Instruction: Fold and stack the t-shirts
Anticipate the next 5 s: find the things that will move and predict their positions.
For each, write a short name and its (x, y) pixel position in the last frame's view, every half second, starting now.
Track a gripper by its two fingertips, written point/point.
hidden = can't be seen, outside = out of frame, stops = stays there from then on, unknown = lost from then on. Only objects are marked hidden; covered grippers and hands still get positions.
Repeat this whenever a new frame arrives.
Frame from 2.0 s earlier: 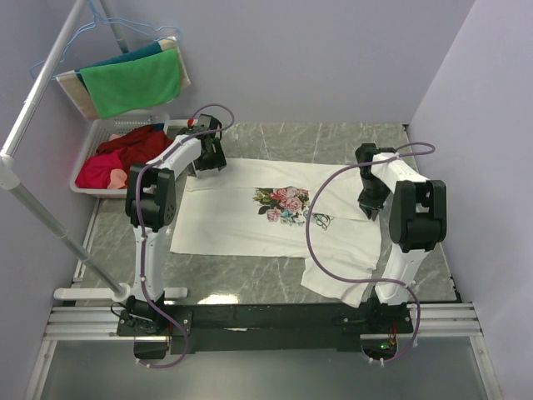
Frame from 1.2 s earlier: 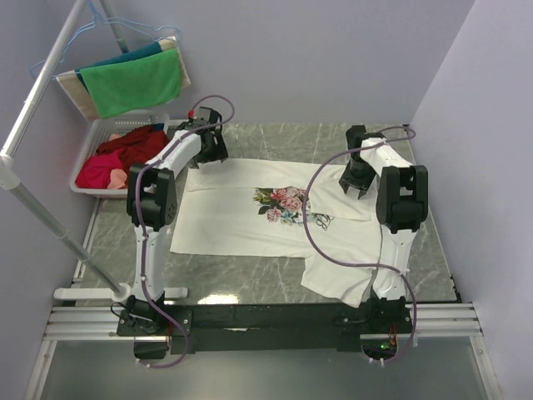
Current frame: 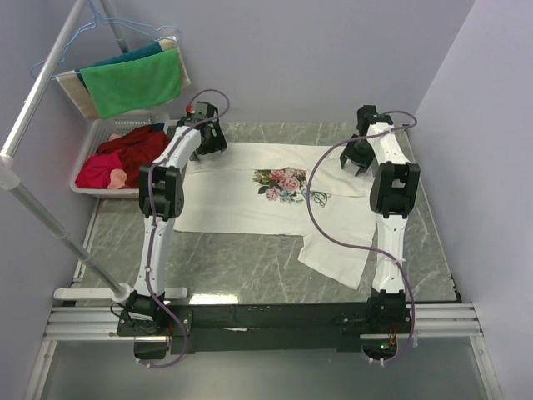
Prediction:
white t-shirt with floral print: (282, 199) (278, 197) (278, 197) (288, 197) (297, 198) (299, 198) stops
robot's left gripper: (199, 160)/(220, 153) (199, 156)/(220, 147) (199, 165)/(222, 158) (186, 189)/(210, 183) (180, 202)/(204, 195) (186, 221)/(199, 217) (192, 227)/(201, 223) (198, 221)/(198, 221) (199, 197)/(199, 197) stops
robot's right gripper: (344, 168)/(356, 175) (352, 154)/(364, 161) (335, 177)/(348, 182) (342, 185)/(356, 190) (357, 184)/(369, 189) (355, 166)/(367, 171) (357, 180)/(370, 185) (361, 214)/(375, 220) (361, 254)/(374, 260) (354, 267)/(366, 276) (355, 273)/(367, 283)

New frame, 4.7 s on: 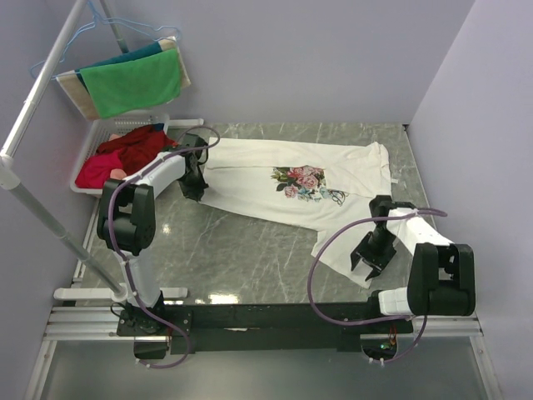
white t-shirt with floral print: (303, 195) (300, 193) (298, 193) (297, 193) (296, 194) (295, 191) (294, 187) (294, 184) (294, 180) (293, 177) (291, 175)
robot's left gripper: (199, 199)/(199, 199) (195, 199)/(195, 199) (191, 199)/(191, 199) (191, 199)/(191, 199) (190, 198)/(190, 198) (187, 198)/(187, 198) (186, 195)/(186, 195) (186, 179)/(186, 179) (190, 172)/(190, 172) (195, 166)/(195, 166) (200, 167)/(200, 166)
robot's right gripper: (354, 270)/(365, 279) (356, 272)/(367, 282) (355, 273)/(365, 281) (348, 278)/(354, 282) (347, 280)/(352, 284) (352, 280)/(352, 280) (357, 245)/(357, 245) (362, 225)/(362, 225) (371, 208)/(371, 208) (381, 196)/(381, 196) (382, 189)/(382, 189)

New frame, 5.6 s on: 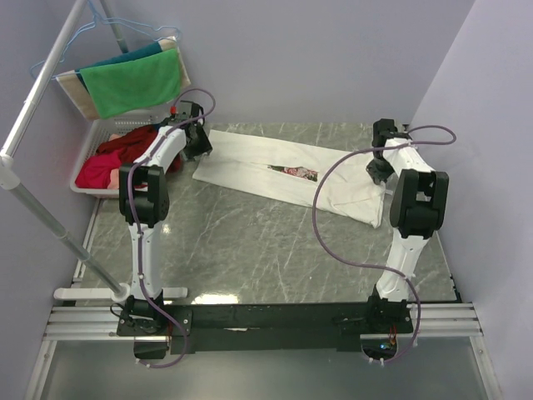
robot's left gripper: (196, 160)/(208, 154) (194, 162)/(207, 156) (198, 156)/(213, 151) (204, 178)/(218, 173) (196, 189)/(210, 184) stops
robot's right gripper: (378, 183)/(378, 183) (373, 168)/(379, 173) (357, 179)/(364, 184) (335, 188)/(343, 192) (331, 196)/(338, 200) (335, 199)/(335, 199) (335, 189)/(335, 189) (336, 189)/(336, 189) (331, 176)/(331, 176) (324, 162)/(330, 166) (342, 162)/(348, 165)

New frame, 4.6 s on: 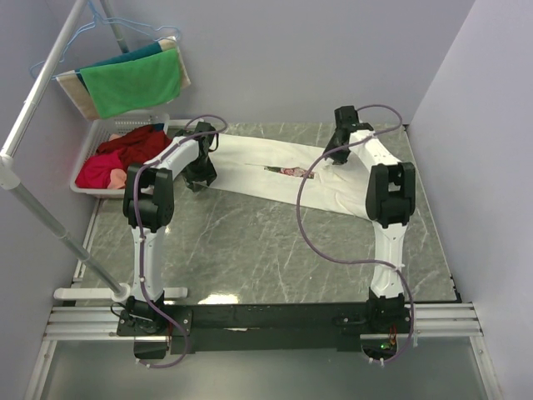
robot's right gripper: (327, 159)/(333, 163) (343, 173)/(349, 176) (346, 183)/(351, 186) (352, 176)/(356, 179) (348, 160)/(352, 163) (351, 158)/(355, 161) (370, 199)/(374, 201) (375, 214)/(378, 216) (373, 214)/(378, 217) (369, 218)/(373, 220) (379, 214)/(379, 214)

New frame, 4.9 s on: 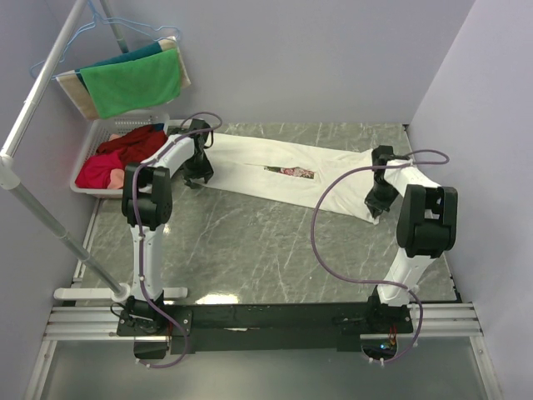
robot's left gripper: (192, 187)/(205, 183) (193, 187)/(200, 185) (191, 188)/(200, 185) (185, 184)/(199, 179) (182, 177)/(197, 172) (186, 174)/(201, 168) (189, 166)/(205, 160) (202, 167)/(216, 160) (200, 173)/(214, 166) (199, 161)/(214, 154) (204, 155)/(218, 148)
robot's right gripper: (376, 217)/(376, 217) (391, 207)/(391, 207) (393, 202)/(394, 202) (343, 180)/(346, 182) (306, 184)/(309, 186) (303, 182)/(307, 183) (273, 163)/(279, 164) (248, 177)/(255, 177) (237, 193)/(244, 192) (240, 198)/(247, 196) (254, 234)/(260, 231)

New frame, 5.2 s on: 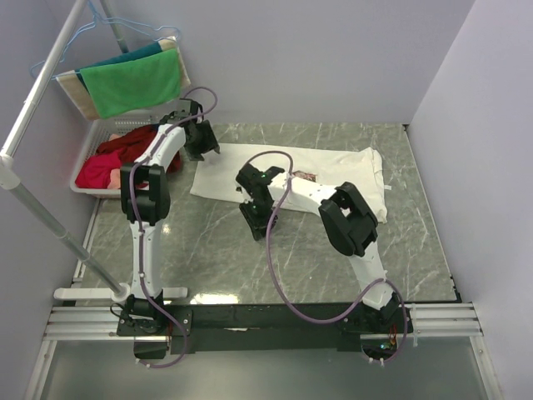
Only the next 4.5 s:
white t-shirt with floral print: (290, 180) (290, 180) (290, 181) (289, 182) (284, 188) (281, 190) (281, 190) (281, 190) (280, 192) (279, 194)
robot's left gripper: (205, 160)/(219, 153) (211, 184)/(227, 179) (204, 198)/(220, 194) (202, 200)/(219, 195) (192, 221)/(210, 217) (195, 249)/(215, 249) (197, 222)/(216, 218) (192, 211)/(210, 205) (191, 217)/(209, 212) (193, 231)/(212, 227)
robot's right gripper: (256, 238)/(262, 235) (281, 173)/(290, 173) (307, 159)/(316, 161) (308, 171)/(317, 173) (309, 170)/(317, 172) (317, 173)/(325, 176) (325, 180)/(339, 185) (324, 192)/(338, 197) (320, 187)/(333, 191) (319, 183)/(332, 187)

